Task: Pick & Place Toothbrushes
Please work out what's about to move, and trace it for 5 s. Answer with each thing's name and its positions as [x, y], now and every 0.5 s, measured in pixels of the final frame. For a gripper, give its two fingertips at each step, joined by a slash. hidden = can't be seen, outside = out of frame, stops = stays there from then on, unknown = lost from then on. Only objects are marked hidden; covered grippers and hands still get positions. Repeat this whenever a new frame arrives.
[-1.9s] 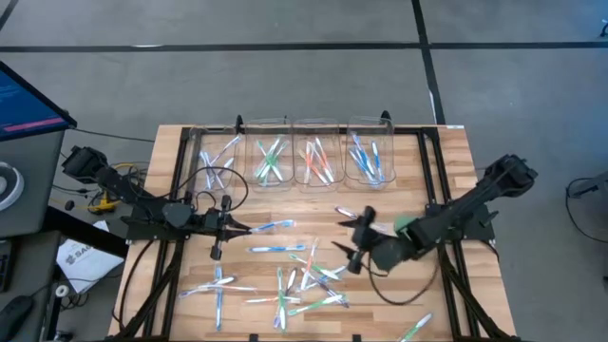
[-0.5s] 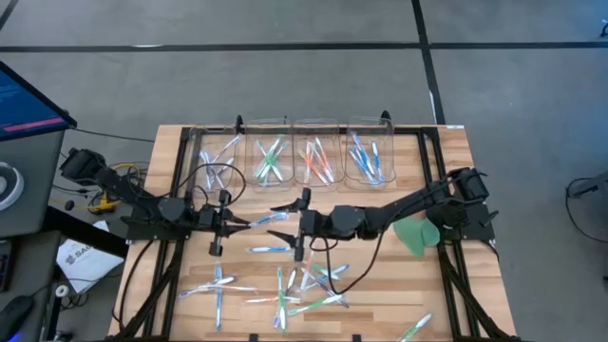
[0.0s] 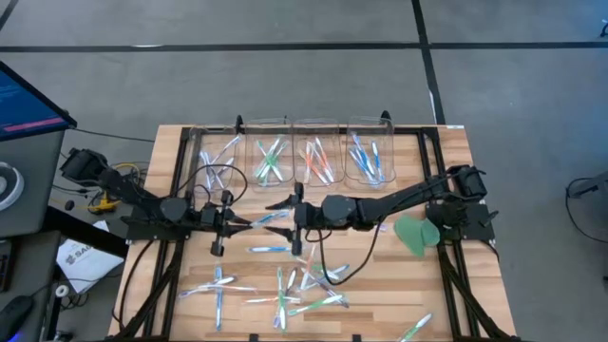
blue toothbrush: [264, 220] [271, 228] [296, 214] [330, 195] [366, 173] [375, 164] [373, 160] [369, 157] [364, 155] stops
robot's left gripper: [253, 226]/[253, 226] [258, 229]/[257, 230] [259, 216]/[258, 228] stops
robot's right gripper: [264, 227]/[265, 209] [265, 226]/[265, 224] [273, 216]/[274, 215] [322, 187]/[322, 186] [359, 160]/[360, 159] [371, 158]/[371, 157] [370, 149]/[371, 149] [372, 147]/[373, 146] [364, 141]/[364, 141] [364, 154]/[367, 152] [370, 149]/[377, 144]

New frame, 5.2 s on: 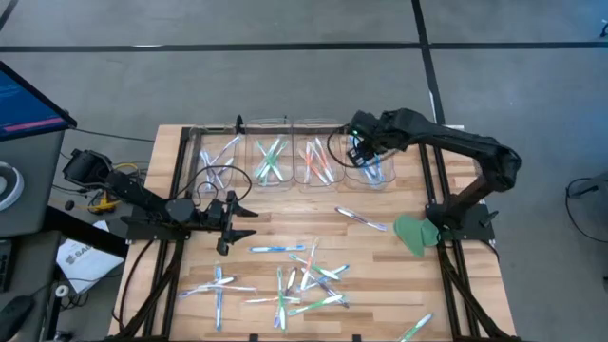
robot's right gripper: [366, 148]/[374, 143] [358, 186]/[363, 178] [358, 204]/[362, 197] [359, 227]/[362, 220] [365, 225]/[367, 219] [355, 228]/[358, 221] [336, 239]/[339, 232] [324, 251]/[329, 233] [325, 274]/[330, 254] [330, 277]/[334, 257] [332, 275]/[334, 257]

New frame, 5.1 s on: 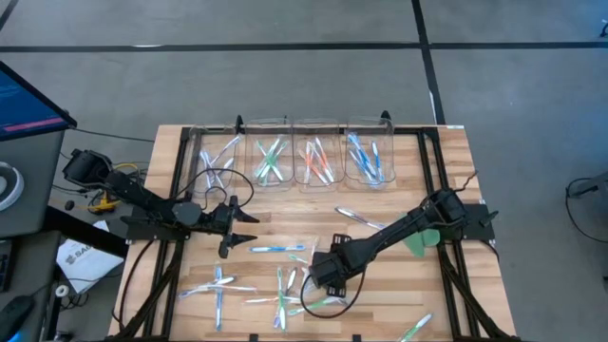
green toothbrush: [314, 266] [315, 262] [316, 260] [316, 260] [316, 259] [318, 259] [323, 259] [328, 259] [334, 248] [313, 247] [267, 252]
orange toothbrush: [311, 262] [313, 258] [313, 257] [313, 257] [314, 257] [317, 253] [322, 246] [327, 239] [333, 220] stops
robot's right gripper: [333, 274]/[335, 257] [336, 269]/[337, 258] [335, 263]/[335, 261] [329, 267]/[331, 256] [322, 262]/[324, 251] [327, 266]/[329, 256] [325, 263]/[325, 260] [340, 253]/[341, 250] [349, 250]/[350, 248] [326, 247]/[327, 245] [273, 252]/[274, 249]

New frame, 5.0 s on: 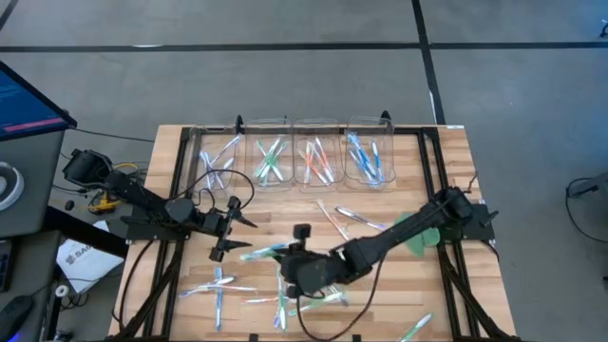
green toothbrush: [267, 252] [257, 236] [257, 236] [257, 228] [257, 226] [262, 198] [267, 169] [269, 150] [269, 149] [270, 152] [271, 155]
robot's left gripper: [258, 229]/[253, 245] [259, 227]/[254, 244] [260, 223]/[256, 241] [267, 228]/[266, 230] [267, 228]/[267, 230] [280, 223]/[279, 226] [284, 173]/[285, 176] [273, 143]/[275, 145] [271, 149]/[272, 151] [265, 153]/[266, 155] [265, 162]/[267, 165]
robot's right gripper: [273, 252]/[274, 249] [264, 237]/[265, 234] [264, 236]/[264, 233] [266, 233]/[266, 229] [277, 229]/[282, 217] [323, 228]/[332, 213] [331, 229]/[340, 215] [330, 224]/[340, 210] [330, 225]/[340, 210] stops

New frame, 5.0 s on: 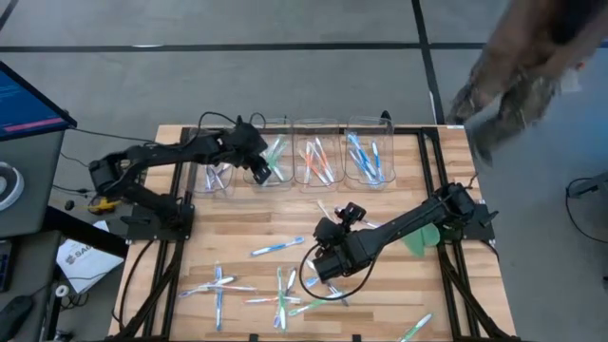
orange toothbrush: [333, 220] [333, 220] [333, 220] [333, 220] [333, 220] [330, 223] [327, 226] [325, 229] [317, 226] [309, 200] [307, 157]
robot's left gripper: [265, 162]/[267, 165] [262, 151]/[265, 155] [266, 166]/[268, 171] [271, 185]/[272, 191] [272, 217]/[271, 224] [267, 231]/[266, 238] [266, 231]/[265, 237] [267, 228]/[266, 234] [265, 218]/[264, 224] stops
robot's right gripper: [326, 226]/[335, 211] [330, 232]/[338, 216] [324, 250]/[332, 233] [329, 233]/[338, 218] [332, 233]/[341, 220] [332, 235]/[341, 222] [331, 233]/[339, 223] [331, 228]/[331, 228] [324, 230]/[324, 229] [315, 201]/[316, 200] [312, 159]/[312, 159]

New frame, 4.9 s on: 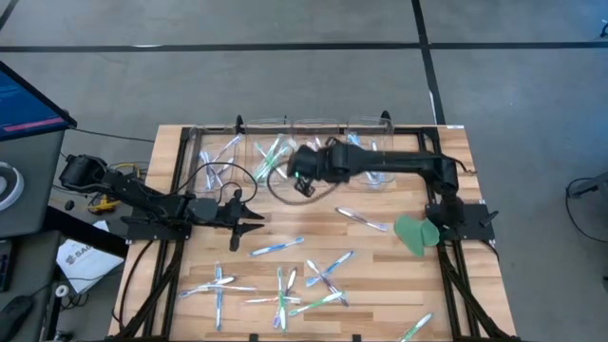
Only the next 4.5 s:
robot's right gripper: [314, 164]/[314, 164] [317, 155]/[320, 153] [313, 163]/[322, 153] [317, 185]/[325, 173] [336, 187]/[344, 175] [336, 183]/[342, 172] [334, 179]/[339, 169] [331, 194]/[336, 184] [329, 211]/[335, 201] [328, 206]/[335, 197]

